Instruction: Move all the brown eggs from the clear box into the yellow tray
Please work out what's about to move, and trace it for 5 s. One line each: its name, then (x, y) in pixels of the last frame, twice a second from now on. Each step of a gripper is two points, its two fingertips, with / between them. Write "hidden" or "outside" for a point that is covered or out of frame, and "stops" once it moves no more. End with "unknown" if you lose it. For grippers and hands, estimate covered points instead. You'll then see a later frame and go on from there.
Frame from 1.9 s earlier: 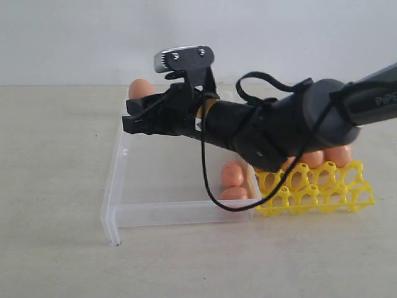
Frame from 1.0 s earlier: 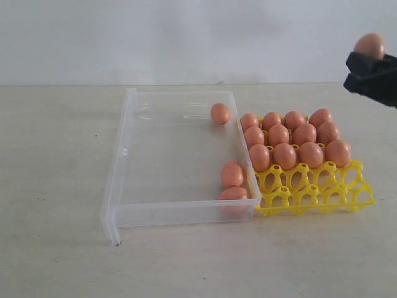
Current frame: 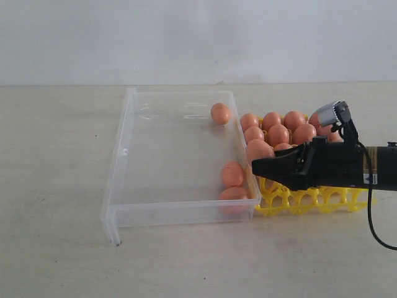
brown egg: (261, 155) (260, 162) (261, 167) (267, 167) (267, 166) (267, 168) (267, 171) (267, 175) stops
robot's right gripper: (253, 166)/(264, 158) (252, 178)/(262, 169) (257, 177)/(268, 165) (261, 180)/(273, 168) (261, 178)/(273, 167) (260, 177)/(274, 167) (260, 177)/(274, 166) (257, 174)/(277, 161) (255, 114)/(265, 111) (252, 68)/(252, 67) (196, 141)/(206, 133)

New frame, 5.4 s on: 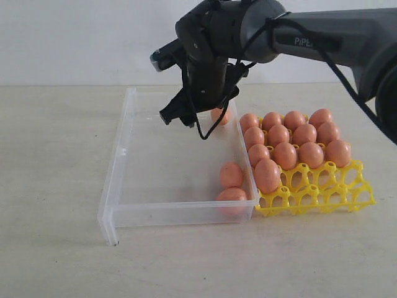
brown egg: (231, 176) (231, 174) (231, 173) (232, 172) (232, 172) (233, 172) (233, 172) (234, 171) (234, 171) (234, 169) (234, 167)
brown egg: (220, 114) (220, 113) (220, 112) (220, 111) (220, 112) (220, 113) (221, 116) (219, 118) (214, 119) (221, 117) (228, 115)
brown egg: (233, 201) (233, 199) (233, 197) (233, 196) (234, 196) (234, 196) (233, 196) (233, 196) (233, 195) (233, 193) (233, 190)
clear plastic box: (180, 161) (180, 160) (180, 159) (181, 158) (181, 158) (182, 157) (183, 155) (184, 154) (184, 154) (185, 152) (185, 150)
robot's right gripper: (191, 124)/(219, 105) (202, 107)/(232, 97) (195, 117)/(223, 107) (199, 115)/(226, 105) (191, 108)/(218, 97) (203, 108)/(231, 101) (212, 111)/(231, 106) (220, 117)/(220, 117) (209, 122)/(225, 112) (198, 111)/(223, 100) (201, 124)/(224, 112)

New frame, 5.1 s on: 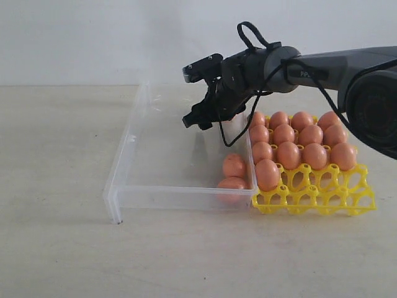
brown egg: (234, 167) (234, 167) (234, 167) (234, 167) (233, 167) (226, 169) (226, 164) (218, 125) (282, 90) (325, 93) (310, 147)
robot's right gripper: (202, 124)/(225, 112) (220, 132)/(224, 130) (217, 142)/(234, 122) (202, 160)/(231, 149) (207, 158)/(239, 150) (210, 173)/(241, 165) (214, 180)/(239, 173) (195, 137)/(219, 128) (319, 77)/(350, 79) (303, 107)/(314, 108) (288, 161)/(303, 152)

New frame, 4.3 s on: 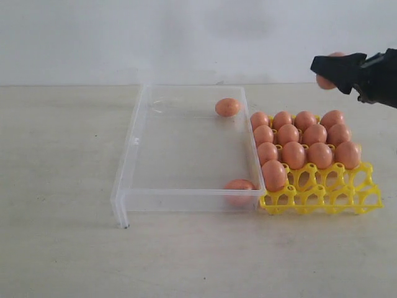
brown egg: (274, 176) (274, 176) (271, 173) (267, 171) stops
brown egg: (331, 71) (316, 125) (304, 159) (298, 156) (296, 165) (296, 173) stops
robot's right gripper: (314, 62)/(330, 65) (288, 153)/(302, 146) (287, 164)/(302, 154) (279, 158)/(294, 150) (278, 153)/(293, 145) (273, 145)/(294, 136) (213, 88)/(213, 88) (226, 110)/(226, 110) (212, 121)/(215, 96) (224, 119)/(228, 94) (223, 115)/(228, 91)

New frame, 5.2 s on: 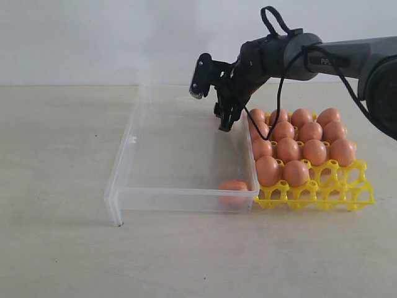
brown egg: (226, 107) (226, 109) (224, 110) (224, 110) (261, 101) (295, 101) (307, 122) (319, 148) (318, 161) stops
robot's right gripper: (221, 116)/(227, 91) (222, 122)/(229, 99) (219, 123)/(227, 103) (220, 124)/(229, 106) (197, 97)/(218, 89) (366, 46)/(392, 63) (348, 69)/(365, 81) (306, 150)/(322, 151) (321, 144)/(342, 145) (303, 168)/(322, 165) (305, 164)/(324, 159)

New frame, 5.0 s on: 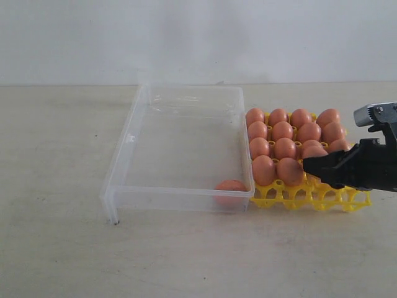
brown egg: (316, 163) (317, 169) (320, 171) stops
brown egg: (231, 192) (231, 192) (231, 192) (231, 192) (231, 192) (231, 192) (231, 192) (229, 193) (228, 190) (246, 154) (275, 97)
robot's right gripper: (305, 164)/(325, 160) (301, 165)/(329, 159) (319, 63)/(329, 63) (238, 52)/(239, 52) (261, 122)/(261, 121) (215, 175)/(217, 152) (217, 182)/(218, 159) (228, 194)/(224, 171) (223, 203)/(222, 181) (196, 163)/(212, 147) (217, 91)/(243, 82)

